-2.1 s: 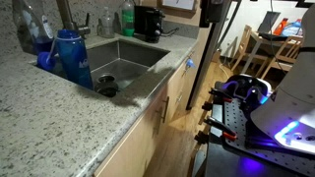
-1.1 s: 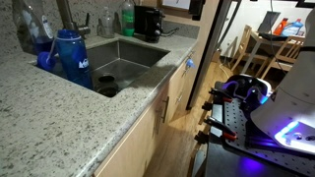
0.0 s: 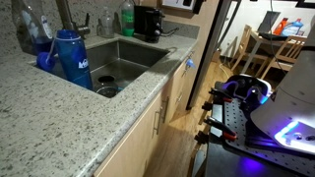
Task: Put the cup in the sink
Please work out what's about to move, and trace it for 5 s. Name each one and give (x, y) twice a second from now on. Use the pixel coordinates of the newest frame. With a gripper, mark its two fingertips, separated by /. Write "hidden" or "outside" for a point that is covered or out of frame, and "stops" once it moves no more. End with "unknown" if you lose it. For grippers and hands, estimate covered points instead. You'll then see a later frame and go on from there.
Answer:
gripper: (194, 14)/(187, 6) (184, 10)/(171, 5) (183, 8)/(167, 1) (186, 9)/(171, 2) (184, 10)/(169, 3) (178, 9)/(163, 2) (176, 9)/(161, 3) (177, 12)/(163, 6) stops

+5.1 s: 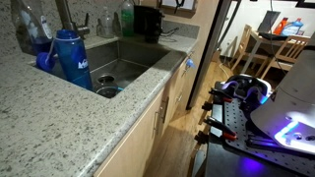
black cup: (153, 31) (153, 31) (153, 31) (153, 31) (152, 31) (150, 30) (147, 29) (144, 27) (145, 32) (146, 36) (147, 41)
gripper: (174, 13)/(160, 8) (171, 15)/(158, 10) (169, 17)/(156, 12) (167, 20)/(155, 17) (162, 20)/(158, 19) (160, 20)/(159, 19) (158, 18)/(157, 18) (155, 13)/(154, 12) (153, 17)/(152, 17) (153, 23)/(152, 23) (156, 31)/(155, 31)

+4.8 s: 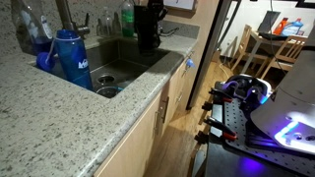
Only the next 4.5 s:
black cup: (147, 39) (148, 44) (143, 49) (139, 52) (136, 56) (135, 58) stops
gripper: (155, 28)/(154, 28) (157, 34)/(156, 34) (150, 39)/(149, 39) (147, 43)/(146, 43) (143, 46)/(142, 46) (143, 51)/(142, 51) (142, 50)/(141, 50) (142, 49)/(140, 49) (145, 46)/(135, 46) (149, 32)/(135, 31)

